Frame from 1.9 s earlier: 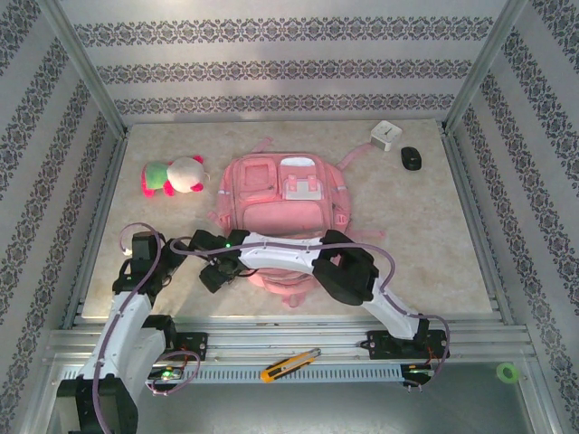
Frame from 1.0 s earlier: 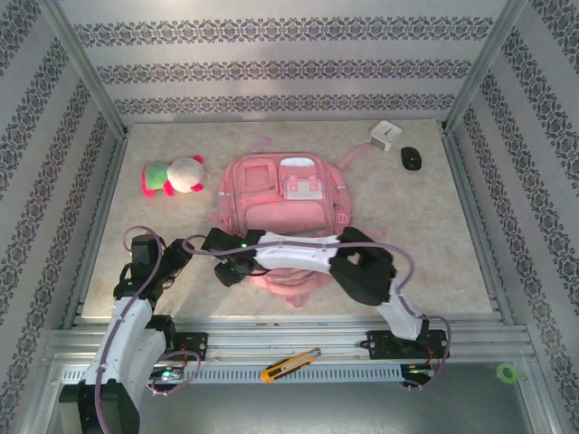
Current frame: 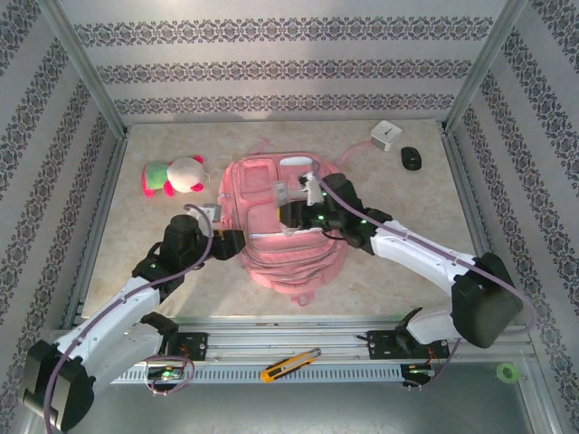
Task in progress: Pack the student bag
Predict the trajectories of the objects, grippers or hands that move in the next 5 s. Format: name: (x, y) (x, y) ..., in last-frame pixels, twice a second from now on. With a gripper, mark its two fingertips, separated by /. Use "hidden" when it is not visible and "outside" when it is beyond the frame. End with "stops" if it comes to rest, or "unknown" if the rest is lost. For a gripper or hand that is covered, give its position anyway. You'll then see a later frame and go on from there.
small clear plastic stationery case: (283, 207) (324, 213) (348, 217) (347, 219) (346, 220) (341, 218) (331, 214) (325, 212) hidden hidden hidden
robot's left gripper: (230, 232)/(245, 234) (277, 222)/(289, 241) (292, 225)/(299, 249) (285, 213)/(296, 233) (287, 213)/(299, 236) (284, 220)/(290, 238) (286, 211)/(287, 214) (282, 197)/(282, 197) (285, 197)/(285, 197) (284, 196)/(284, 196) (272, 188)/(282, 198)
robot's right gripper: (279, 212)/(287, 211) (340, 212)/(348, 215) (343, 221)/(350, 224) (342, 224)/(349, 226) (341, 225)/(348, 227) (340, 225)/(348, 228) (338, 222)/(346, 222) (315, 232)/(319, 220) (304, 244)/(304, 232) (297, 233)/(297, 215) (298, 231)/(308, 218)

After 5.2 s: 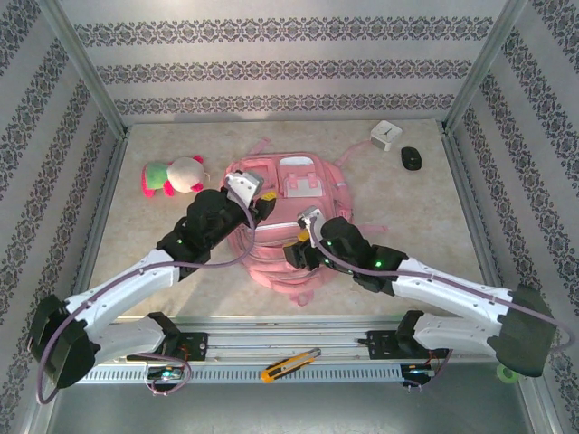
robot's left gripper: (258, 181)/(273, 192) (231, 217)/(250, 222) (225, 231)/(245, 232) (227, 239)/(246, 239) (218, 228)/(236, 224) (233, 220)/(250, 222) (245, 217)/(261, 225) (233, 218)/(243, 243) (232, 225)/(236, 248) (236, 220)/(239, 243) (240, 229)/(241, 240)
robot's right gripper: (285, 246)/(299, 237) (279, 242)/(295, 233) (274, 235)/(290, 222) (276, 245)/(290, 231) (275, 239)/(288, 223) (285, 236)/(298, 221) (300, 235)/(315, 225) (308, 240)/(323, 236) (308, 240)/(322, 237) (303, 246)/(317, 242) (301, 246)/(314, 242)

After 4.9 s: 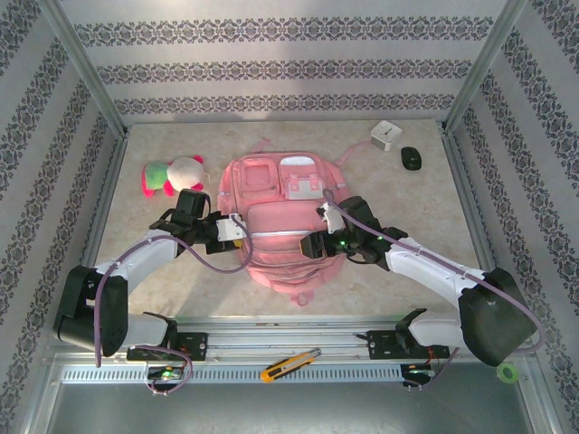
robot's left gripper: (240, 227)/(241, 241) (242, 233)/(242, 234) (246, 239)/(246, 239) (245, 244)/(245, 244) (247, 248)/(247, 248) (251, 259)/(251, 259) (258, 257)/(258, 257) (260, 256)/(260, 256) (262, 258)/(262, 258) (265, 258)/(265, 258) (274, 255)/(274, 255)
robot's right gripper: (301, 246)/(314, 242) (300, 247)/(314, 243) (310, 244)/(325, 248) (286, 249)/(296, 257) (280, 248)/(283, 252) (271, 241)/(273, 242) (266, 235)/(270, 239) (289, 236)/(298, 243) (318, 227)/(331, 232) (311, 234)/(320, 238) (312, 229)/(320, 234)

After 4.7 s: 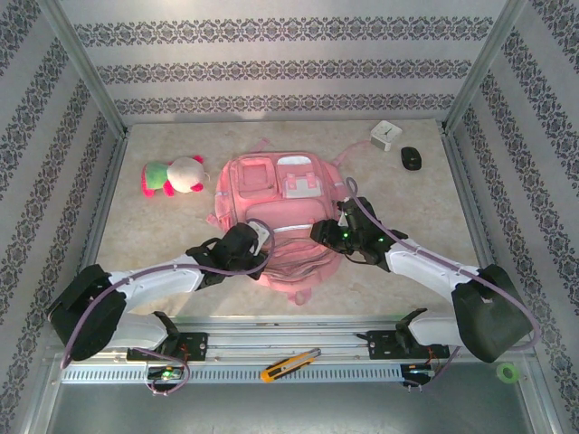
pink backpack: (282, 221) (285, 215) (287, 210) (289, 207) stops
robot's left gripper: (267, 257)/(267, 257) (282, 254)/(282, 254) (301, 251)/(301, 251) (305, 249)/(305, 249) (305, 246)/(318, 254) (289, 230)/(308, 248) (271, 226)/(287, 252) (287, 233)/(291, 263) (287, 230)/(288, 260) (292, 226)/(294, 251) (298, 237)/(298, 238)
robot's right gripper: (310, 233)/(319, 238) (314, 225)/(322, 230) (312, 217)/(320, 221) (313, 214)/(322, 219) (313, 215)/(324, 220) (310, 218)/(321, 218) (303, 219)/(315, 218) (308, 220)/(320, 219) (308, 225)/(320, 225) (321, 231)/(333, 233) (327, 241)/(338, 241)

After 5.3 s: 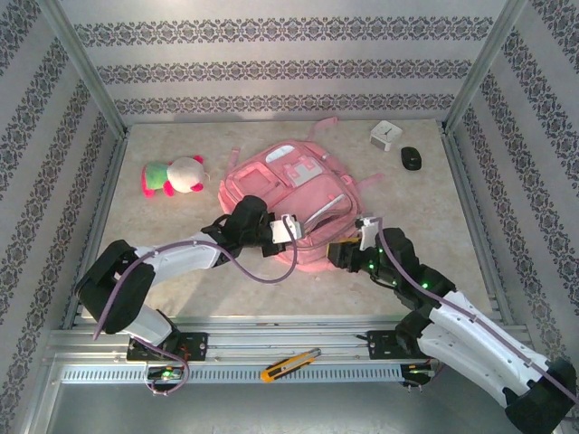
pink backpack: (292, 206) (291, 209) (291, 210) (290, 212) (283, 214) (297, 211) (319, 212) (327, 213) stops
robot's left gripper: (297, 234)/(297, 236) (299, 236)/(299, 237) (299, 235)/(299, 236) (290, 233)/(290, 234) (267, 224)/(277, 236) (246, 225)/(261, 226) (248, 213)/(262, 213) (252, 196)/(268, 199) (275, 207)/(283, 223) (292, 216)/(295, 236) (297, 227)/(297, 228)
robot's right gripper: (327, 246)/(339, 243) (309, 248)/(321, 243) (307, 240)/(311, 238) (322, 231)/(322, 231) (319, 236)/(319, 236) (306, 247)/(306, 247) (298, 254)/(298, 254) (298, 250)/(298, 250) (298, 249)/(298, 249) (300, 249)/(300, 249) (318, 245)/(318, 245)

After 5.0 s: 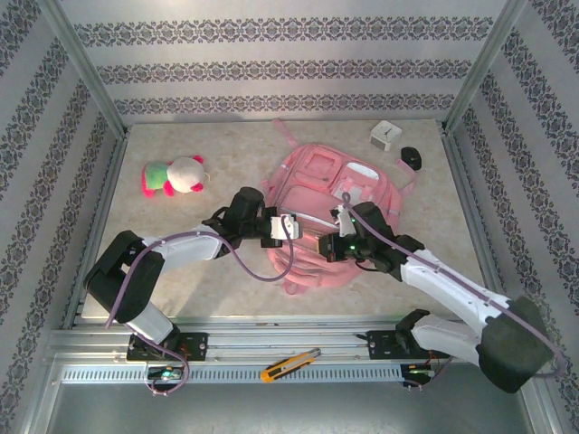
pink backpack: (330, 214) (330, 214) (330, 214) (330, 214) (328, 214) (326, 213) (326, 213) (323, 217) (322, 218) (320, 218) (308, 221)
robot's left gripper: (297, 227)/(297, 228) (294, 212)/(296, 233) (315, 220)/(314, 240) (311, 232)/(311, 232) (298, 222)/(297, 241) (324, 224)/(324, 246) (328, 238)/(328, 239) (322, 242)/(322, 243) (311, 219)/(317, 248) (260, 161)/(288, 173) (257, 189)/(279, 189)
robot's right gripper: (319, 246)/(319, 246) (324, 252)/(324, 252) (323, 253)/(323, 253) (335, 249)/(335, 249) (338, 247)/(338, 247) (338, 247)/(338, 247) (347, 243)/(347, 243) (365, 220)/(365, 220) (359, 224)/(369, 229) (375, 227)/(392, 242) (361, 220)/(373, 234)

